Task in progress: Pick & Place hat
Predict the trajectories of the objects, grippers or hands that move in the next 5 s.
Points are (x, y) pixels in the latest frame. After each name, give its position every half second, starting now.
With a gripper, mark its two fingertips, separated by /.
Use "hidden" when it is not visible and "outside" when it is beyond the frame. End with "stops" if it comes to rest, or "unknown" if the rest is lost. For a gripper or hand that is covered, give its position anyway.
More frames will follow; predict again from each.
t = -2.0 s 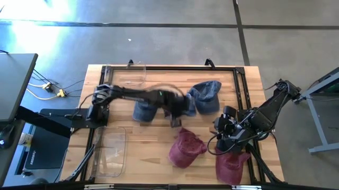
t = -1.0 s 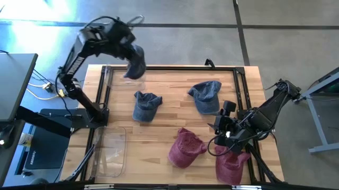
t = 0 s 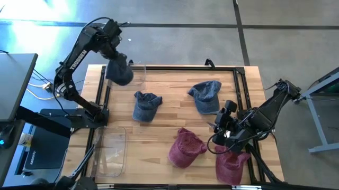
robot's left gripper: (114, 58)/(114, 58) (113, 64)/(113, 64) (112, 60)/(112, 60) (109, 62)/(109, 62) (108, 63)/(114, 66) (111, 63)/(116, 65) (147, 95)/(149, 97) (155, 123)/(156, 125) (157, 127)/(158, 129) stops
robot's right gripper: (208, 121)/(211, 113) (207, 119)/(210, 111) (206, 119)/(209, 111) (205, 119)/(209, 111) (205, 119)/(209, 111) (203, 121)/(206, 112) (195, 121)/(197, 113) (191, 117)/(193, 109) (201, 135)/(204, 129) (207, 156)/(209, 149) (196, 165)/(195, 156)

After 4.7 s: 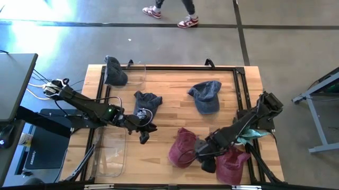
maroon cap: (186, 148) (184, 147) (181, 145) (173, 144) (175, 140) (173, 138) (170, 136) (171, 128) (173, 121) (173, 123) (172, 126)
robot's left gripper: (157, 127)/(158, 130) (156, 132)/(157, 134) (154, 136)/(154, 138) (152, 140)/(150, 145) (158, 121)/(159, 132) (165, 128)/(166, 133) (157, 128)/(157, 128) (151, 119)/(151, 119) (162, 110)/(162, 110) (164, 121)/(164, 121) (159, 119)/(159, 119)
robot's right gripper: (208, 161)/(209, 154) (193, 158)/(192, 149) (188, 151)/(188, 150) (178, 147)/(178, 147) (179, 140)/(179, 140) (181, 143)/(181, 143) (184, 136)/(185, 134) (191, 134)/(191, 132) (176, 137)/(176, 137) (173, 117)/(173, 117) (173, 129)/(173, 129)

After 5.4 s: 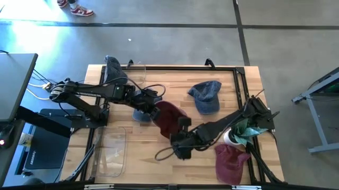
maroon cap: (170, 120) (166, 123) (166, 123) (170, 135) (173, 134) (173, 134) (179, 134) (172, 123) (167, 111) (169, 113) (170, 116)
robot's left gripper: (159, 112)/(159, 112) (155, 114)/(155, 114) (155, 113)/(155, 113) (161, 122)/(161, 122) (163, 121)/(163, 121) (164, 118)/(165, 119) (156, 104)/(157, 110) (141, 139)/(140, 144) (152, 136)/(152, 137) (163, 109)/(163, 109) (166, 129)/(166, 129)
robot's right gripper: (176, 136)/(176, 136) (182, 139)/(182, 139) (188, 146)/(188, 146) (187, 124)/(188, 121) (176, 120)/(179, 114) (177, 120)/(177, 119) (188, 118)/(188, 118) (182, 108)/(182, 108) (179, 98)/(179, 99) (179, 108)/(179, 108) (180, 112)/(180, 112)

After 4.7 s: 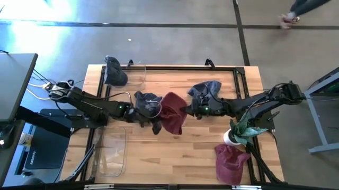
robot's left gripper: (168, 116)/(168, 116) (160, 134)/(160, 134) (160, 114)/(160, 115) (164, 111)/(164, 111) (158, 130)/(158, 130) (171, 123)/(171, 123) (173, 129)/(173, 129) (153, 114)/(153, 114) (152, 123)/(152, 123) (156, 111)/(156, 111) (159, 120)/(159, 120)
robot's right gripper: (180, 111)/(180, 111) (180, 112)/(180, 112) (180, 110)/(180, 110) (178, 108)/(178, 108) (182, 108)/(182, 108) (181, 103)/(181, 103) (179, 106)/(179, 106) (179, 105)/(179, 105) (180, 105)/(180, 105) (179, 106)/(179, 106) (180, 108)/(180, 108)

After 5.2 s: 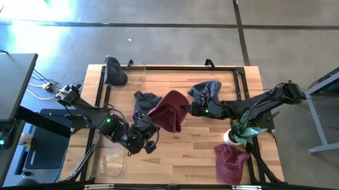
maroon cap: (170, 111) (169, 110) (168, 111) (171, 117) (173, 123) (171, 123) (169, 120) (167, 118) (168, 121) (170, 123) (171, 125)
robot's left gripper: (161, 128)/(161, 128) (167, 126)/(167, 126) (173, 131)/(173, 131) (142, 117)/(142, 117) (151, 114)/(154, 118) (165, 108)/(169, 114) (168, 110)/(168, 110) (162, 106)/(162, 106) (166, 108)/(166, 108) (168, 112)/(168, 112) (170, 114)/(170, 114)
robot's right gripper: (181, 107)/(181, 107) (180, 106)/(180, 106) (180, 107)/(180, 107) (180, 111)/(180, 111) (183, 117)/(183, 117) (184, 117)/(184, 117) (184, 116)/(184, 115) (185, 115)/(186, 114) (172, 142)/(172, 142) (166, 140)/(166, 140) (165, 126)/(165, 126)

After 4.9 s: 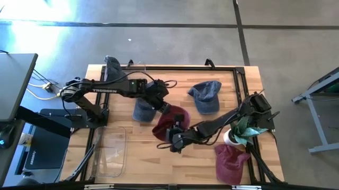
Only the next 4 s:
maroon cap: (171, 124) (171, 127) (174, 126) (176, 125) (178, 123) (178, 125) (181, 139) (175, 140) (174, 142)
robot's left gripper: (169, 113)/(169, 113) (170, 115)/(170, 115) (170, 113)/(170, 113) (174, 112)/(174, 112) (174, 110)/(174, 110) (176, 110)/(176, 110) (177, 99)/(179, 101) (168, 129)/(165, 136) (175, 133)/(172, 145)
robot's right gripper: (165, 128)/(165, 128) (165, 129)/(165, 129) (177, 154)/(176, 149) (178, 144)/(174, 136) (181, 143)/(178, 136) (177, 142)/(177, 141) (180, 145)/(180, 145) (176, 141)/(176, 141) (174, 142)/(174, 142)

